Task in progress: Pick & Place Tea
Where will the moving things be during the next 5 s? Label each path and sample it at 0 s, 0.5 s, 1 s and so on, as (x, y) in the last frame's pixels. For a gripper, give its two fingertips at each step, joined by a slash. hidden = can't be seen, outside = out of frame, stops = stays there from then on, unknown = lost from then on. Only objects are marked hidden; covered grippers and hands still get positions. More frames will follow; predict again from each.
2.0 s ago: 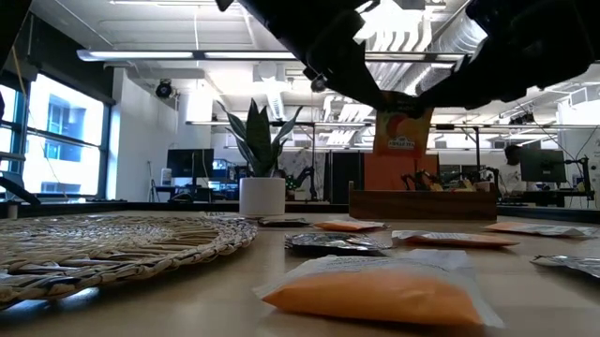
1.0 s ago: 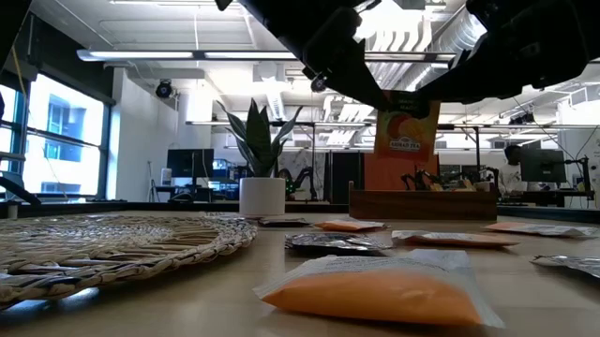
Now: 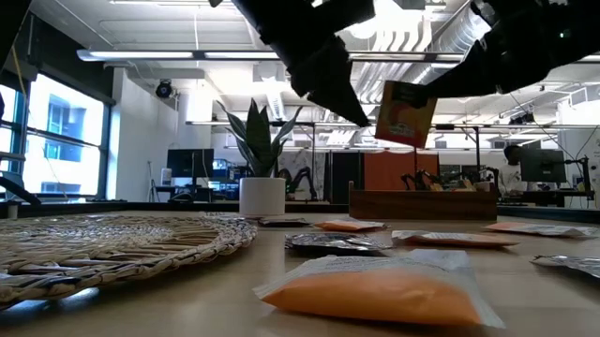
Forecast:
orange Ahmad tea packet: (406, 114) (433, 144) (460, 173) (461, 180) (462, 187) (463, 192) (463, 193) (461, 193) (464, 194) stops
robot's left gripper: (360, 117)/(363, 121) (312, 50)/(317, 51) (297, 56)/(302, 59) (286, 62)/(291, 66) (266, 66)/(270, 70) (265, 65)/(269, 70) (264, 66)/(268, 70) (264, 66)/(268, 71) (261, 68)/(265, 73) (241, 24)/(246, 23) (232, 62)/(234, 54)
robot's right gripper: (418, 94)/(418, 94) (466, 137)/(466, 137) (459, 156)/(459, 156) (459, 176)/(460, 174) (461, 180)/(463, 176) (465, 179)/(468, 175) (443, 166)/(446, 163) (465, 195)/(465, 195) (465, 198)/(465, 198) (427, 123)/(427, 123) (433, 118)/(433, 118)

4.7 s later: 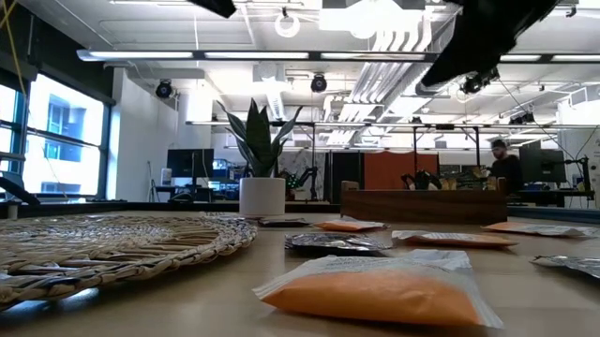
white and orange tea packet: (230, 216) (230, 216) (230, 216) (230, 216) (230, 216) (231, 217) (278, 177) (345, 138) (373, 151) (372, 170) (371, 190)
robot's left gripper: (230, 17)/(235, 14) (225, 100)/(229, 94) (218, 143)/(223, 141) (209, 173)/(215, 173) (208, 208)/(214, 206) (210, 215)/(213, 215) (261, 164)/(261, 164) (329, 124)/(329, 124) (358, 144)/(358, 144) (351, 143)/(352, 145) (347, 136)/(350, 139)
robot's right gripper: (423, 85)/(423, 85) (422, 155)/(422, 155) (373, 160)/(376, 161) (371, 163)/(374, 164) (371, 162)/(374, 164) (371, 163)/(374, 165) (393, 139)/(392, 145) (500, 101)/(495, 107) (519, 91)/(513, 99) (519, 91)/(512, 99) (510, 89)/(504, 96)

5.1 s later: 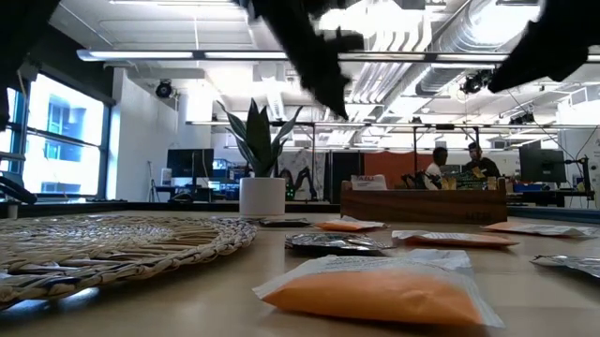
white and orange tea packet: (351, 225) (351, 225) (351, 225) (351, 225) (351, 225) (352, 225) (353, 225) (348, 225) (355, 202) (364, 172) (374, 142)
robot's left gripper: (341, 119)/(343, 122) (293, 70)/(293, 68) (334, 151)/(334, 149) (356, 184)/(357, 182) (346, 191)/(348, 191) (350, 204)/(352, 203) (343, 212)/(346, 212) (345, 215)/(349, 214) (346, 220)/(348, 220) (342, 205)/(342, 205) (367, 122)/(367, 122)
robot's right gripper: (492, 83)/(489, 90) (417, 122)/(418, 127) (411, 145)/(411, 149) (399, 205)/(400, 205) (388, 206)/(390, 205) (380, 199)/(382, 198) (380, 199)/(382, 198) (384, 235)/(386, 232) (381, 235)/(384, 232) (424, 199)/(425, 197) (461, 120)/(463, 120)

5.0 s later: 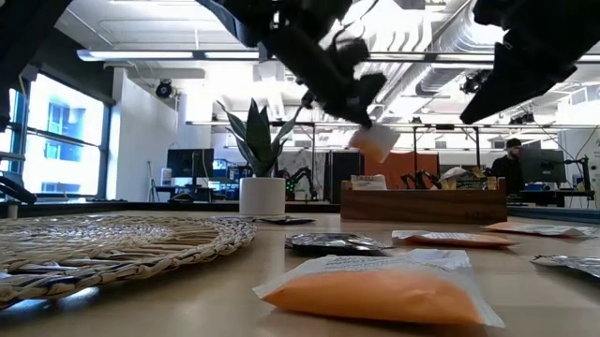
white and orange tea packet: (374, 142) (375, 163) (370, 177) (373, 187) (374, 193) stops
robot's left gripper: (367, 122)/(367, 122) (365, 144)/(365, 144) (360, 159)/(360, 159) (355, 161)/(364, 161) (344, 100)/(355, 102) (265, 70)/(270, 71) (273, 77)/(277, 75) (275, 76)/(277, 73) (282, 71)/(281, 64) (284, 91)/(281, 86) (280, 94)/(279, 88)
robot's right gripper: (461, 120)/(463, 120) (468, 124)/(469, 125) (468, 124)/(469, 125) (468, 123)/(468, 124) (464, 120)/(465, 121) (477, 108)/(474, 115) (528, 104)/(517, 117) (526, 104)/(516, 116) (526, 104)/(516, 117) (527, 104)/(514, 115) (475, 74)/(461, 82)

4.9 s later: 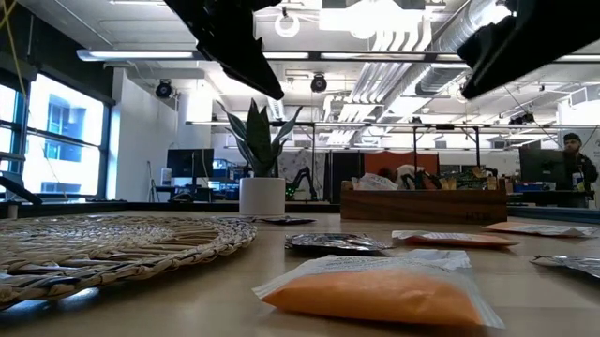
white and orange tea packet: (454, 239) (454, 239) (453, 239) (440, 231) (387, 198) (375, 175) (370, 184) stops
robot's left gripper: (281, 94)/(279, 88) (279, 96)/(277, 91) (270, 104)/(268, 101) stops
robot's right gripper: (481, 90)/(469, 97) (409, 80)/(405, 85) (392, 188)/(381, 192) (412, 255)/(399, 249) (386, 217)/(386, 216) (376, 135)/(376, 135) (372, 163)/(373, 163) (362, 170)/(368, 168) (356, 103)/(363, 102) (402, 88)/(402, 96) (568, 188)/(590, 191)

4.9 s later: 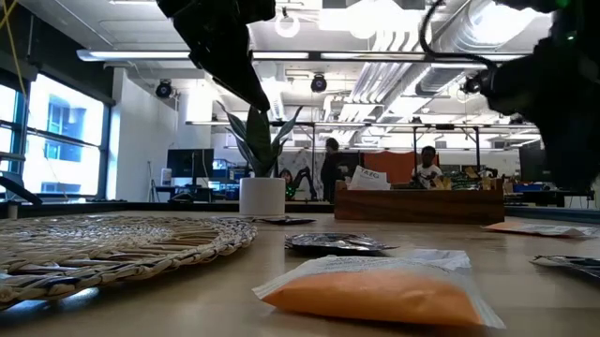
white and orange tea packet: (540, 229) (540, 229) (540, 228) (520, 228) (498, 228) (495, 228) (493, 228) (477, 227) (442, 201) (363, 147) (357, 169)
robot's left gripper: (267, 107)/(267, 104) (266, 108)/(265, 104) (264, 109)/(264, 106) (265, 108)/(265, 106) (265, 108)/(264, 106) (265, 108)/(264, 106) (265, 108)/(264, 106) (265, 108)/(264, 106) (251, 99)/(253, 99) (230, 76)/(235, 81) (205, 93)/(209, 99)
robot's right gripper: (558, 187)/(575, 191) (565, 192)/(591, 193) (584, 245)/outside (554, 237)/(563, 238) (524, 229)/(525, 229) (494, 201)/(495, 201) (503, 229)/(516, 232) (480, 231)/(487, 233) (442, 196)/(442, 196) (353, 121)/(353, 121) (362, 159)/(362, 159)

